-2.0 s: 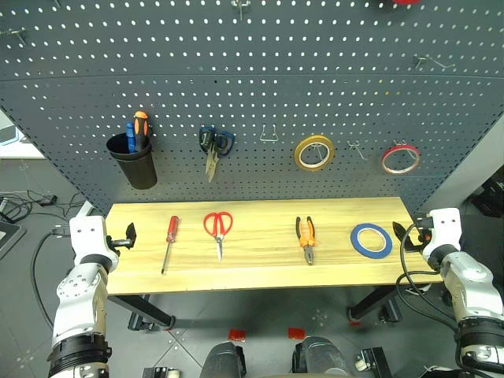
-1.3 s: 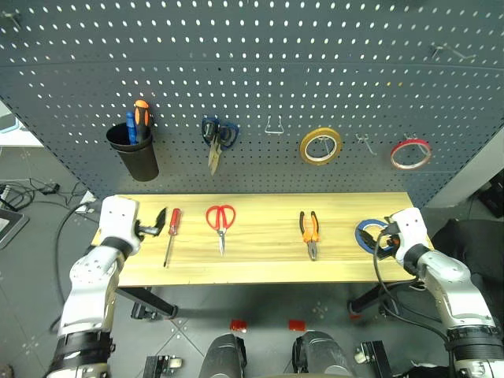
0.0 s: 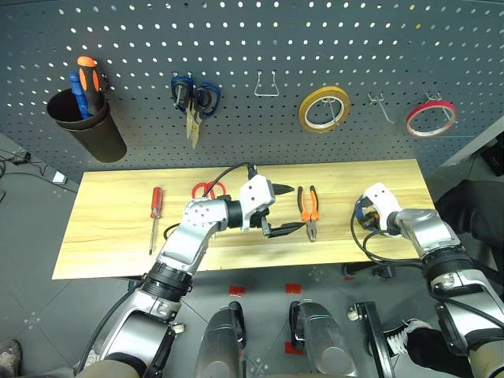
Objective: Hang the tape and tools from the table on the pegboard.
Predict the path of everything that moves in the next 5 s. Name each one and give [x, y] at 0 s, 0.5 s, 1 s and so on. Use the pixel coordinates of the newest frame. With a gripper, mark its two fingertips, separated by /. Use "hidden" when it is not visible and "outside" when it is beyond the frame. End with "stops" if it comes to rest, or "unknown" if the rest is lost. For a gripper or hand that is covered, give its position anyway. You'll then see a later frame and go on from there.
blue tape roll: [375, 213] [373, 180] [371, 143] [363, 118] [363, 117] [363, 117] [364, 117] [363, 116] [367, 117] [372, 118] [378, 120]
orange-handled pliers: [309, 213] [308, 212] [306, 211] [304, 211] [303, 211] [302, 210] [302, 210] [301, 209] [296, 193] [275, 124] [253, 55]
left gripper: [295, 189]/[306, 224] [293, 170]/[309, 203] [291, 143]/[313, 175] [271, 136]/[295, 166] [245, 156]/[263, 186] [218, 176]/[231, 206] [213, 180]/[225, 210] [212, 177]/[227, 207] [210, 169]/[229, 196] [209, 150]/[234, 175] [208, 132]/[238, 153]
right gripper: [358, 219]/[367, 206] [355, 194]/[367, 182] [352, 166]/[369, 151] [338, 164]/[364, 145] [315, 183]/[340, 170] [291, 202]/[316, 196] [289, 208]/[307, 204] [292, 210]/[304, 206] [289, 199]/[299, 195] [266, 136]/[278, 132] [243, 74]/[257, 69]

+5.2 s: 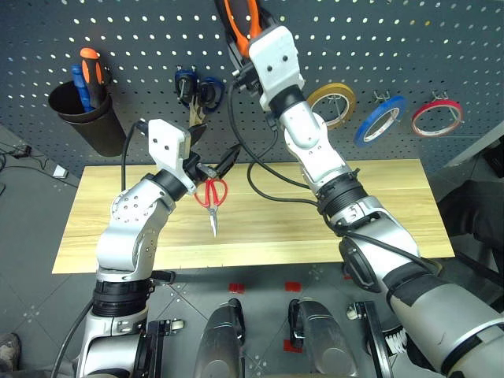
orange-handled pliers: [245, 28] [263, 47] [276, 59] [277, 65] [278, 66] [281, 67] [282, 68] [279, 67] stops
red-handled scissors: [212, 203] [214, 203] [217, 202] [214, 202] [215, 202] [216, 202] [218, 202] [218, 196] [207, 157] [197, 125] [198, 118]
left gripper: [207, 124]/[240, 144] [211, 130]/[243, 148] [212, 138]/[243, 154] [198, 169]/[232, 175] [198, 186]/[227, 188] [203, 199]/[224, 199] [209, 209]/[221, 209] [211, 205]/[216, 206] [196, 176]/[201, 177] [185, 146]/[190, 148] [183, 149]/[194, 150]
right gripper: [234, 49]/[249, 44] [253, 69]/[268, 64] [265, 80]/[282, 76] [260, 146]/[292, 134] [258, 176]/[287, 159] [256, 198]/[280, 176] [256, 215]/[276, 189] [259, 208]/[280, 179] [256, 183]/[283, 140] [255, 172]/[281, 125] [252, 157]/[278, 109]

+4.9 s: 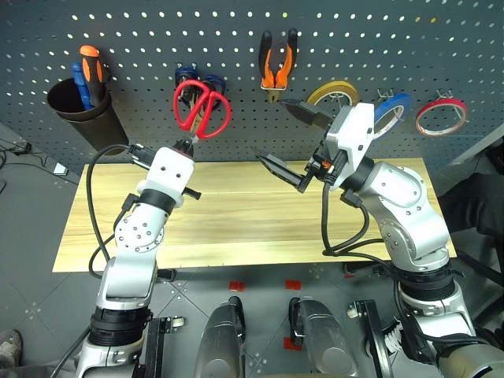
blue tape roll: [384, 118] [379, 118] [385, 112] [392, 104] [396, 98] [392, 110] [387, 121] [378, 123] [370, 124] [365, 126] [364, 130]
orange-handled pliers: [276, 65] [272, 67] [272, 57] [272, 44] [272, 34] [281, 50] [286, 64] [276, 70] [269, 75] [267, 81] [268, 87]
red-handled scissors: [199, 120] [194, 109] [189, 106] [183, 101] [178, 94] [192, 100] [201, 106] [195, 112] [191, 117] [194, 121] [198, 125]
red-handled screwdriver: hidden hidden hidden hidden [143, 207] [83, 147] [41, 91] [62, 53] [78, 58] [97, 90] [113, 108]
left gripper: [187, 139]/[192, 141] [166, 187]/[203, 187] [145, 191]/[179, 191] [138, 193]/[165, 193] [138, 196]/[151, 197] [78, 141]/[92, 141] [34, 88]/[49, 88] [57, 45]/[70, 45] [69, 50]/[92, 50] [81, 96]/[125, 95] [94, 140]/[148, 139]
right gripper: [254, 150]/[280, 101] [247, 183]/[270, 144] [238, 197]/[260, 162] [229, 197]/[252, 164] [222, 194]/[246, 162] [226, 177]/[251, 143] [227, 160]/[253, 123] [213, 144]/[245, 106] [217, 137]/[249, 101] [238, 150]/[268, 119] [255, 161]/[283, 133]

